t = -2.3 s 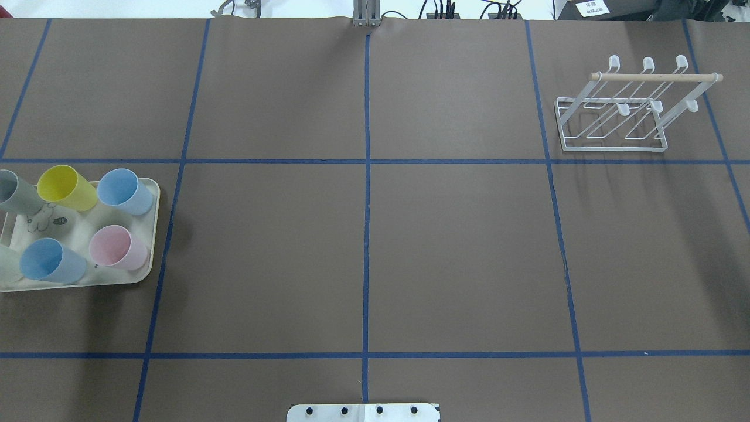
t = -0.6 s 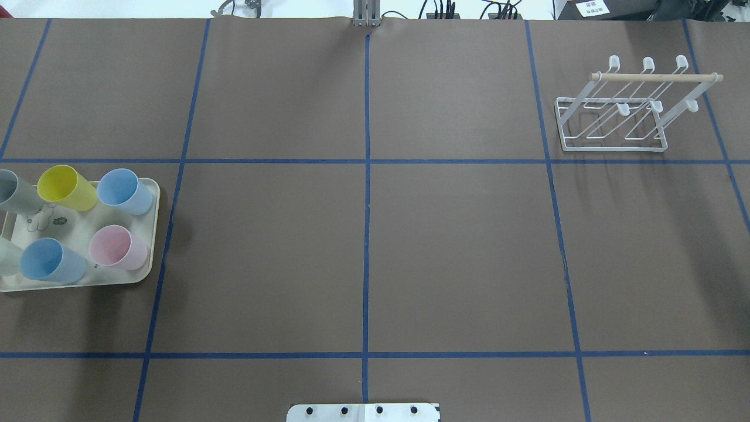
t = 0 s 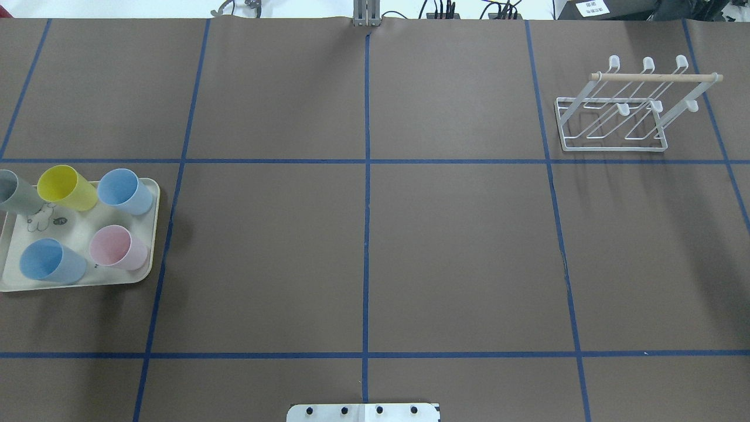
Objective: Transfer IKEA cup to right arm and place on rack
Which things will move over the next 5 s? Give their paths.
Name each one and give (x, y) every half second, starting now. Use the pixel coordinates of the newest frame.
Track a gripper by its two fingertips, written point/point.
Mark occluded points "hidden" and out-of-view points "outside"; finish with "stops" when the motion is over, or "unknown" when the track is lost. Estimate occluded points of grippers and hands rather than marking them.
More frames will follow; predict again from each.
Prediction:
white plastic cup: hidden hidden hidden (11, 70) (58, 55) (141, 32) (214, 33) (282, 40) (338, 44) (361, 42) (380, 42)
robot's left gripper: outside outside outside outside (30, 70)/(31, 69) (128, 53)/(129, 52) (232, 55)/(233, 54) (297, 69)/(297, 67) (330, 70)/(330, 69) (353, 67)/(354, 66) (372, 65)/(373, 63)
robot's right gripper: outside outside outside outside (695, 39)/(731, 47) (654, 26)/(681, 46) outside/(639, 32) (568, 8)/(570, 53) (526, 29)/(526, 74) (471, 36)/(473, 82) (443, 32)/(442, 84)

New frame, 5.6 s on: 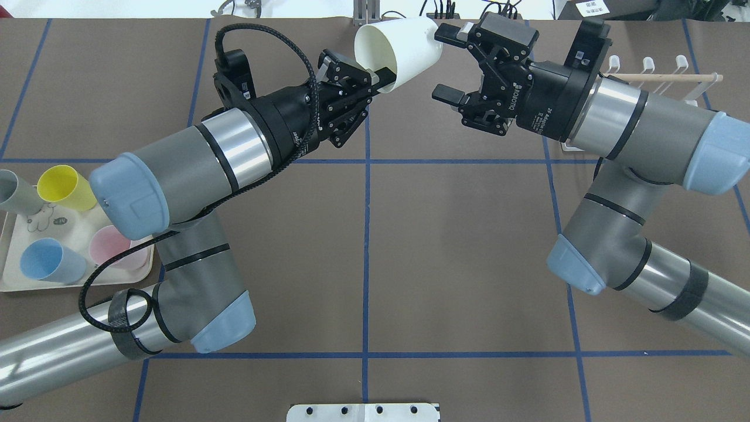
white plastic cup: (398, 50) (406, 59) (418, 69) (428, 72) (431, 72) (433, 71) (452, 55) (484, 27) (550, 15) (623, 5) (656, 11)
robot's left gripper: (390, 76)/(390, 75) (395, 83)/(395, 82) (408, 94)/(408, 92) (422, 100)/(423, 99) (423, 102)/(423, 100) (412, 119)/(418, 84) (391, 123)/(400, 75) (359, 117)/(372, 76) (300, 111)/(324, 81) (226, 104)/(262, 82) (145, 115)/(185, 99)
robot's right gripper: (436, 34)/(434, 88) (437, 29)/(432, 86) (435, 31)/(430, 88) (432, 34)/(428, 91) (428, 39)/(424, 89) (424, 39)/(422, 81) (448, 11)/(444, 53) outside/(487, 22) outside outside outside

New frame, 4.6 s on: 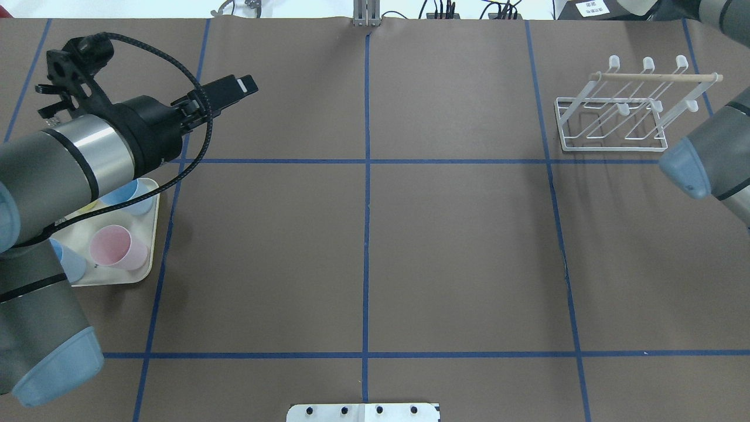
white plastic cup: (636, 4) (660, 12) (684, 21) (690, 30) (689, 32) (686, 36) (683, 42) (680, 48) (672, 63) (664, 76) (664, 76)
robot's left gripper: (212, 106)/(249, 85) (132, 114)/(172, 100) (106, 110)/(146, 95) (107, 112)/(147, 97) (108, 113)/(148, 98) (107, 112)/(147, 97) (106, 112)/(146, 97) (106, 112)/(146, 97) (106, 111)/(146, 96) (92, 101)/(131, 85) (40, 77)/(82, 65)
robot's right gripper: outside outside outside (682, 12)/(722, 10) (682, 18)/(723, 14) (669, 26)/(709, 22) (665, 33)/(703, 29) (664, 41)/(702, 37) (660, 42)/(705, 38) (652, 31)/(705, 25) (664, 7)/(720, 4)

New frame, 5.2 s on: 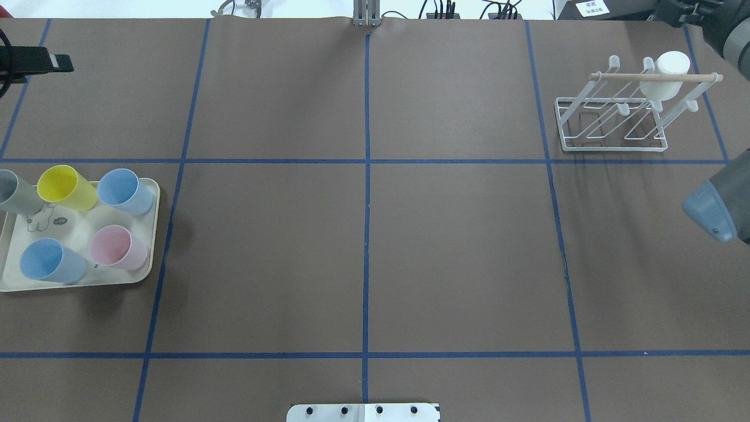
light blue plastic cup: (53, 261) (53, 261) (53, 261) (53, 261) (53, 261) (53, 261) (53, 261) (53, 261) (53, 261) (25, 256) (19, 197)
robot's left gripper: (23, 74)/(67, 65) outside/(28, 115) outside outside outside/(19, 232) outside/(32, 247) (3, 262)/(39, 257) (23, 262)/(38, 260) (28, 262)/(39, 261) (5, 262)/(6, 262) outside
robot's right gripper: outside outside outside/(623, 10) outside/(577, 28) outside/(557, 41) (547, 3)/(553, 45) (546, 6)/(551, 47) stops

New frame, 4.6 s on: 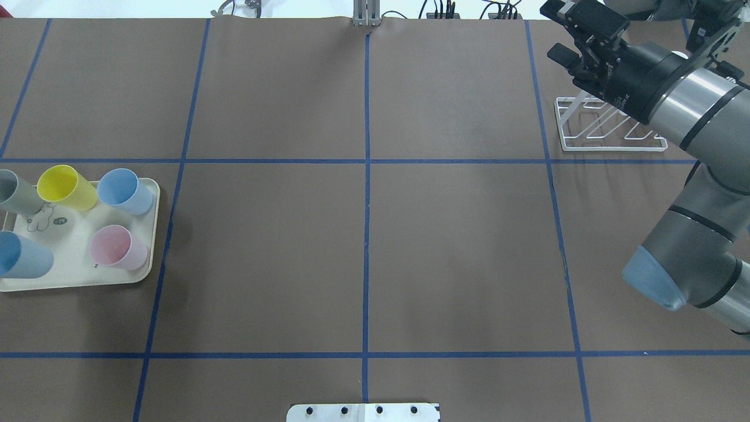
light blue plastic cup: (20, 256) (19, 184) (19, 113) (55, 35) (113, 10) (172, 8) (230, 17) (284, 26) (311, 38) (325, 50) (333, 56)
robot's left gripper: outside outside outside (24, 48)/(25, 46) (95, 16)/(95, 14) (136, 5)/(136, 3) (217, 37)/(216, 35) (280, 58)/(280, 56) (304, 70)/(304, 69) (320, 80)/(320, 78) (327, 83)/(326, 82)
robot's right gripper: (544, 6)/(551, 48) (540, 11)/(546, 52) (534, 14)/(535, 58) (532, 8)/(529, 57) (490, 14)/(482, 68) (424, 33)/(420, 88) (373, 31)/(379, 88) (369, 26)/(377, 83) (367, 32)/(375, 88) (352, 32)/(362, 87) (347, 31)/(357, 87)

